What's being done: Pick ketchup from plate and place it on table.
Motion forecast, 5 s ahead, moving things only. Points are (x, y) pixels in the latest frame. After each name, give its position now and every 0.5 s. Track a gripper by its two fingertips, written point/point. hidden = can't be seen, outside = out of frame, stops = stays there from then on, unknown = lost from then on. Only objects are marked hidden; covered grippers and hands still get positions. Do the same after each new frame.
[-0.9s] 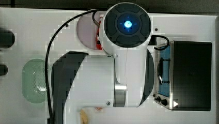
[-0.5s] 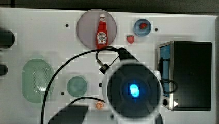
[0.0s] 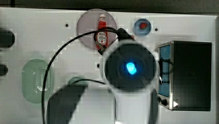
red ketchup bottle: (102, 33) (102, 33) (102, 33) hidden hidden hidden hidden hidden hidden (119, 53) (121, 70)
gripper: (125, 72)/(107, 55) (115, 58)/(102, 46) (111, 52)/(98, 44) (112, 44)/(97, 42) (110, 37)/(96, 36) (107, 35)/(94, 35) (107, 33)/(97, 33) (109, 36)/(98, 36) (116, 29)/(102, 28) (125, 56)/(111, 54) (126, 80)/(115, 77)

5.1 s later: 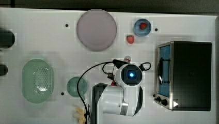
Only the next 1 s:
gripper: (126, 81)/(115, 78) (126, 79)/(112, 76) (124, 79)/(110, 74)

